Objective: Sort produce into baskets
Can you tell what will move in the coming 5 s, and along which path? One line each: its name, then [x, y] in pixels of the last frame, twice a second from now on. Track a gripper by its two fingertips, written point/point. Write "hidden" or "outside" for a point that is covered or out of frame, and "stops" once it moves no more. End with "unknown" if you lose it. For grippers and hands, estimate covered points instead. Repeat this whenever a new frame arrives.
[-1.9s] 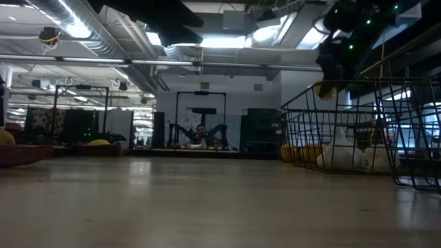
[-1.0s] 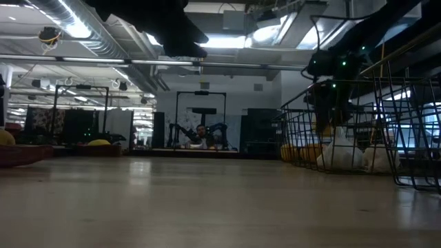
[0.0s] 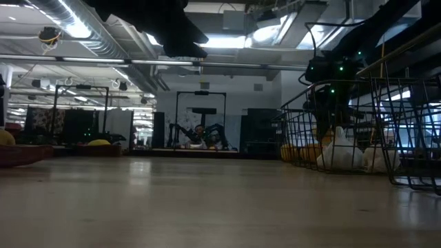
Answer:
yellow lemon: [322, 135] [317, 146] [315, 151] stops
robot's left gripper: [207, 55]/[207, 42] [207, 55]/[207, 42] [207, 55]/[207, 42] [202, 62]/[203, 49] [159, 72]/[166, 69] [126, 90]/[138, 95] [108, 109]/[121, 117] [106, 125]/[118, 133] [106, 123]/[116, 132] [95, 133]/[100, 146] [96, 142]/[103, 151]
robot's right gripper: [320, 139]/[330, 139] [318, 138]/[333, 139] [317, 122]/[330, 124] [302, 75]/[311, 82] [287, 49]/[292, 57] [286, 42]/[290, 50] [286, 42]/[290, 50] [286, 42]/[290, 50] [281, 41]/[286, 50] [276, 54]/[281, 61] [276, 54]/[281, 61]

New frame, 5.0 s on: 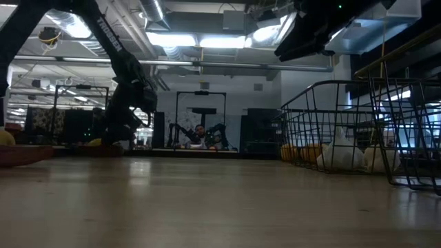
yellow lemon: [99, 145] [103, 145] [116, 133] [144, 88] [177, 47] [199, 16] [214, 8] [220, 10] [220, 10] [232, 19] [264, 45]
robot's left gripper: [96, 142]/[103, 151] [100, 147]/[105, 152] [111, 133]/[115, 137] [144, 93]/[149, 92] [180, 55]/[182, 46] [203, 21]/[201, 10] [219, 15]/[216, 3] [225, 16]/[223, 4] [226, 16]/[224, 4] [220, 31]/[219, 14] [212, 41]/[209, 24]
robot's right gripper: [276, 54]/[281, 61] [276, 55]/[281, 61] [277, 55]/[281, 61] [276, 54]/[281, 61] [269, 45]/[273, 54] [234, 13]/[237, 28] outside/[226, 8] outside/[220, 12] outside/[219, 8] [221, 6]/[223, 16] [266, 39]/[271, 42]

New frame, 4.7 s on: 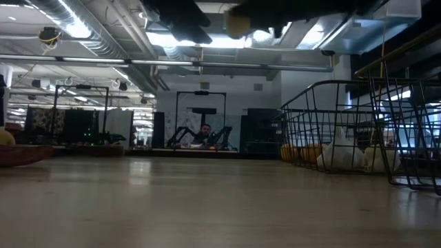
yellow lemon: [237, 23] [282, 60] [319, 93] [325, 111] [328, 127] [328, 138] hidden hidden hidden hidden hidden
robot's left gripper: [211, 42]/[208, 25] [214, 39]/[211, 22] [214, 40]/[211, 23] [214, 42]/[211, 26] [216, 50]/[213, 34] [216, 54]/[212, 39] [216, 54]/[212, 39] [216, 54]/[212, 39] [208, 42]/[203, 25] [181, 28]/[177, 12] [179, 27]/[177, 8]
robot's right gripper: [234, 14]/[237, 22] [286, 54]/[291, 55] [310, 89]/[316, 89] [320, 109]/[327, 109] [319, 125]/[327, 126] [319, 137]/[327, 137] [319, 138]/[328, 137] [317, 131]/[329, 130] [302, 94]/[312, 98] [270, 55]/[276, 64] [251, 38]/[256, 51]

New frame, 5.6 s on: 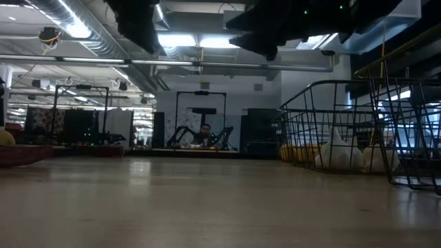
reddish sweet potato: [101, 151] [101, 151] [101, 151] [101, 151] [103, 150] [108, 148] [134, 114] [166, 72] [197, 35] [221, 29] [230, 31]
robot's left gripper: [154, 53]/[160, 48] [135, 80]/[145, 80] [121, 113]/[131, 119] [105, 134]/[112, 143] [106, 149]/[109, 156] [112, 152]/[113, 154] [135, 118]/[136, 119] [169, 69]/[170, 65] [204, 32]/[203, 24] [229, 26]/[228, 17] [238, 29]/[239, 20]
robot's right gripper: [227, 26]/[229, 42] [219, 25]/[221, 41] [218, 25]/[219, 41] [219, 29]/[220, 45] [219, 32]/[220, 47] [219, 32]/[220, 47] [219, 32]/[220, 48] [219, 34]/[221, 49] [219, 36]/[221, 51] [219, 37]/[222, 51] [220, 43]/[221, 49]

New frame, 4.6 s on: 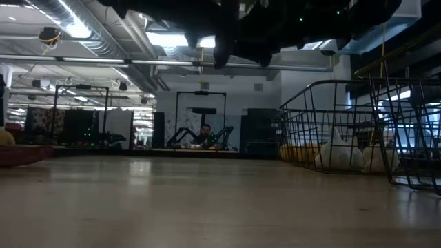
reddish sweet potato: [226, 30] [232, 32] [248, 31] [275, 27] [335, 12] hidden hidden hidden hidden hidden hidden
robot's left gripper: [233, 27]/[232, 19] [238, 30]/[238, 20] [217, 33]/[214, 19] [203, 40]/[199, 29] [203, 39]/[199, 28] [205, 36]/[201, 26] [205, 38]/[201, 31] [204, 44]/[202, 39] stops
robot's right gripper: [219, 37]/[222, 51] [220, 44]/[221, 48] [222, 45]/[224, 50] [266, 38]/[265, 45] [340, 11]/[333, 25] outside outside outside outside outside outside

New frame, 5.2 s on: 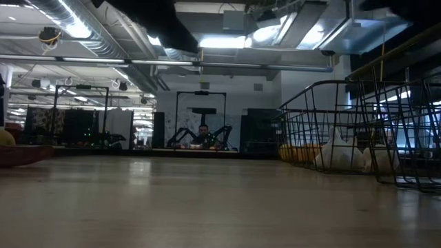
reddish sweet potato: [19, 156] [19, 156] [19, 156] [19, 156] [23, 151] [44, 124] [119, 65] [173, 30] [207, 16] [222, 11] [225, 11]
robot's left gripper: [199, 51]/[198, 45] [143, 90]/[140, 81] [52, 114]/[49, 108] [35, 148]/[29, 147] [38, 160]/[32, 158] [79, 126]/[76, 124] [148, 55]/[146, 52] [189, 8]/[188, 5] outside outside outside
robot's right gripper: outside/[362, 8] [288, 29]/[293, 33] [275, 54]/[279, 56] [272, 51]/[276, 54] [272, 51]/[276, 54] [271, 50]/[276, 53] [266, 42]/[271, 48] [231, 27]/[240, 40] [211, 9]/[221, 23] [214, 15]/[218, 20] [219, 14]/[223, 18]

